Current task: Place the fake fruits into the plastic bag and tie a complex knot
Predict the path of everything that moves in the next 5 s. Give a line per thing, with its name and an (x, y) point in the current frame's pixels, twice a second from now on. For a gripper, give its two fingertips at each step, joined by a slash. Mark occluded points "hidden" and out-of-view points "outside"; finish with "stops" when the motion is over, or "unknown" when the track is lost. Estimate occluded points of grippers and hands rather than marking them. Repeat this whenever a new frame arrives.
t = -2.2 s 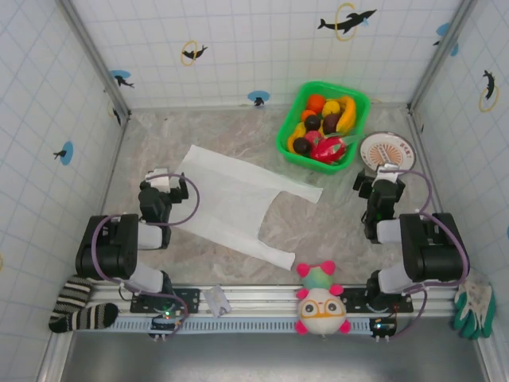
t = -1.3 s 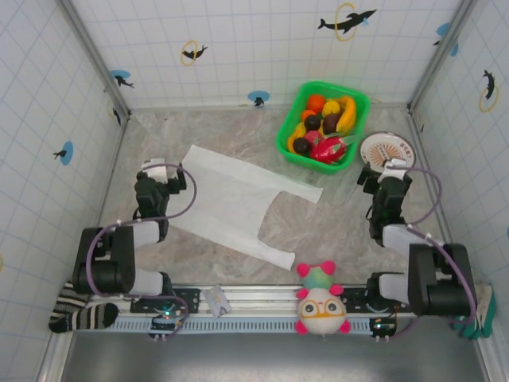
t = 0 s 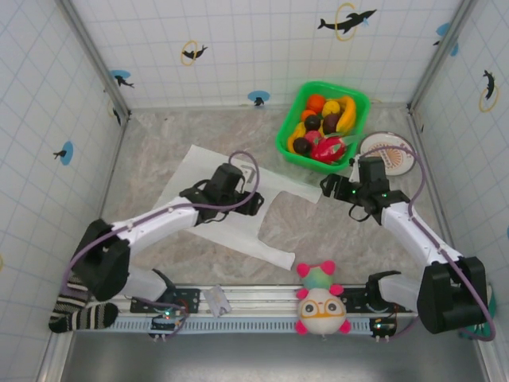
white plastic bag: (225, 204) (225, 204) (225, 204) (225, 203) (228, 200) (236, 194) (242, 188) (242, 182) (240, 178) (239, 183) (243, 187)
robot's left gripper: (243, 195)/(262, 201) (254, 201)/(272, 207) (259, 198)/(272, 203) (260, 200)/(267, 203) (264, 193)/(264, 193) (265, 171)/(265, 171) (265, 164)/(265, 164) (248, 156)/(248, 156) (233, 140)/(233, 140) (244, 144)/(244, 145) (245, 146)/(246, 146)
robot's right gripper: (321, 183)/(346, 190) (322, 184)/(347, 190) (323, 183)/(348, 189) (323, 185)/(348, 191) (318, 185)/(343, 190) (308, 189)/(329, 191) (281, 186)/(296, 188) (294, 186)/(294, 186) (296, 190)/(309, 193) (297, 194)/(322, 183) (280, 200)/(302, 183)

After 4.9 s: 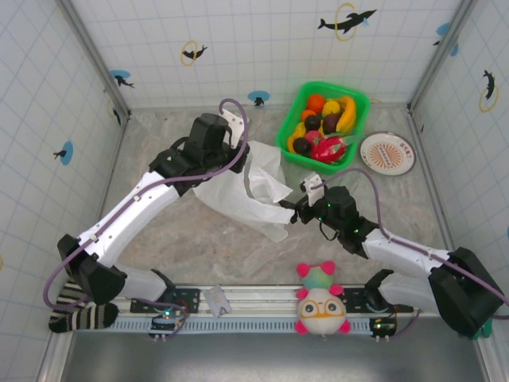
white plastic bag: (243, 187) (243, 187) (245, 188) (251, 191) (257, 194) (262, 197) (260, 194) (266, 184) (265, 188) stops
robot's left gripper: (246, 146)/(246, 146) (246, 146)/(247, 147) (245, 150)/(246, 150) (253, 157)/(253, 157) (249, 153)/(261, 159) (254, 174)/(277, 186) (256, 182)/(261, 184) (262, 156)/(262, 157) (266, 163)/(267, 163) (268, 165)/(269, 165) (270, 168)/(271, 168)
robot's right gripper: (280, 200)/(302, 183) (273, 211)/(292, 191) (280, 188)/(287, 182) (323, 167)/(325, 166) (319, 176)/(320, 176) (316, 169)/(316, 168) (322, 167)/(323, 167) (319, 165)/(347, 153) (310, 204)/(336, 187) (296, 212)/(319, 192) (295, 202)/(320, 186)

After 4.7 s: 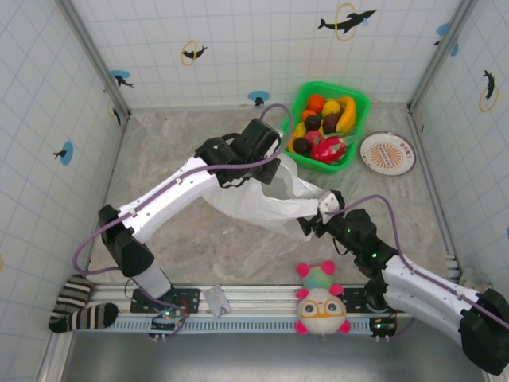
white plastic bag: (262, 193) (262, 188) (262, 183) (256, 180) (249, 178) (249, 175) stops
red apple: (313, 138) (313, 138) (313, 138) (313, 138) (313, 138) (313, 138) (313, 138) (313, 138) (313, 137) (313, 133) (310, 128)
dark round passion fruit: (313, 123) (313, 123) (313, 123) (313, 123) (313, 123) (313, 123) (313, 123) (313, 123) (313, 122) (314, 117) (310, 111)
dark maroon fruit: (332, 123) (332, 123) (332, 123) (332, 123) (332, 123) (332, 123) (332, 123) (332, 123) hidden hidden (322, 116)
robot's left gripper: (268, 165)/(269, 165) (268, 174)/(268, 174) (258, 169)/(258, 169) (261, 160)/(261, 160) (246, 156)/(246, 156) (244, 156)/(244, 156) (246, 150)/(246, 150) (244, 151)/(244, 151) stops
robot's right gripper: (293, 210)/(317, 190) (307, 170)/(331, 162) (311, 157)/(340, 151) (306, 178)/(333, 164) (343, 147)/(373, 148) (326, 134)/(353, 140) (320, 135)/(343, 152) (325, 138)/(344, 157) (322, 139)/(339, 159) (320, 135)/(335, 155) (318, 133)/(330, 152)

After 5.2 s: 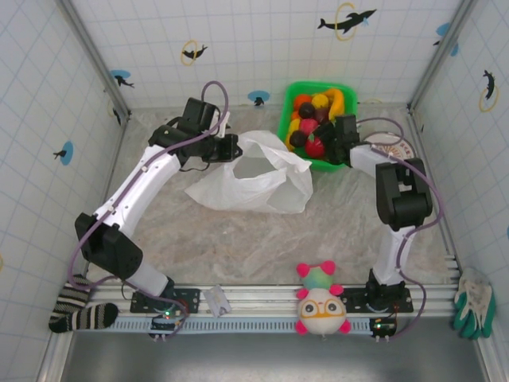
white plastic bag: (253, 175) (252, 177) (253, 176) (248, 177) (247, 173) (248, 173) (249, 172) (251, 171) (253, 168) (253, 167) (257, 164)
green plastic basket: (317, 127) (327, 134) stops
red and green dragon fruit: (322, 146) (337, 141) (344, 136) (337, 163) (295, 191) (287, 190) (278, 190) (273, 186) (270, 180) (263, 179) (265, 174)
red apple: (309, 127) (317, 136) (321, 149) stops
small orange: (298, 118) (305, 126) stops
yellow lemon: (320, 102) (328, 114) stops
dark round passion fruit: (306, 110) (312, 118) (318, 119) stops
dark round passion fruit: (297, 138) (318, 159) (336, 157) hidden (336, 157) stops
dark maroon fruit: (322, 116) (333, 128) stops
yellow banana bunch: (334, 104) (343, 110) (343, 115) stops
oblong yellow fruit: (293, 135) (303, 147) stops
robot's left gripper: (241, 153)/(241, 153) (241, 153)/(242, 153) (243, 154)/(244, 153) (245, 155)/(245, 155) (245, 152)/(246, 152) (250, 155)/(251, 155) (254, 157)/(254, 157) (254, 160)/(255, 160) (256, 157)/(257, 157) (254, 154)/(255, 154) (258, 155)/(259, 155)
robot's right gripper: (318, 131)/(329, 150) (335, 130)/(346, 148) (342, 126)/(356, 140) (324, 171)/(343, 167) (284, 201)/(306, 188) (287, 186)/(311, 172) (266, 203)/(283, 183) (263, 193)/(280, 172) (263, 195)/(282, 175) (259, 201)/(276, 180) (256, 184)/(278, 168)

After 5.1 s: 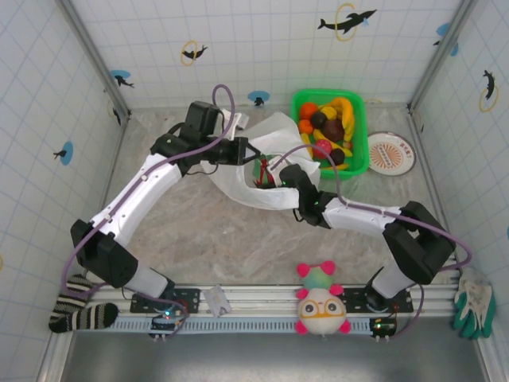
white plastic bag: (258, 164) (263, 169) (261, 173) (261, 178) (263, 182) stops
red and green dragon fruit: (266, 173) (271, 171) (272, 174) (271, 183) (268, 197) (265, 202) (262, 200) stops
robot's left gripper: (259, 155)/(260, 155) (262, 158)/(263, 158) (260, 160)/(261, 160) (254, 157)/(255, 156) (253, 157)/(254, 157) (252, 160)/(253, 160) (244, 157)/(245, 157) stops
robot's right gripper: (260, 184)/(282, 170) (265, 179)/(288, 167) (262, 183)/(287, 169) (271, 194)/(292, 179) (290, 193)/(304, 183) (297, 200)/(307, 192) (325, 156)/(341, 152) (320, 145)/(338, 148) (315, 146)/(333, 147) (312, 149)/(329, 149) (313, 151)/(328, 151)

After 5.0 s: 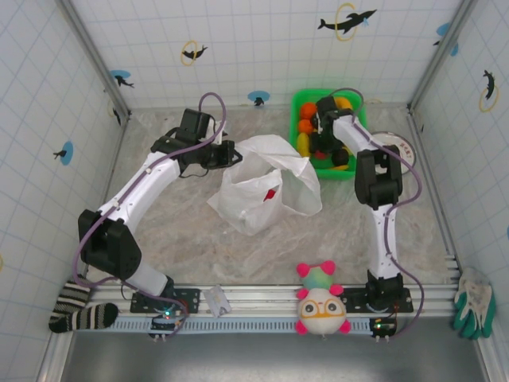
red apple: (321, 150) (339, 150) (325, 178) (296, 184) (270, 175) (273, 194) (278, 185) stops
robot's right gripper: (313, 151)/(327, 151) (329, 144)/(345, 145) (319, 178)/(335, 176) (286, 187)/(301, 181) (261, 179)/(276, 172) (260, 178)/(281, 169) (276, 187)/(293, 179) (291, 195)/(307, 187) (317, 164)/(338, 159) (329, 151)/(352, 152) (327, 156)/(350, 155)

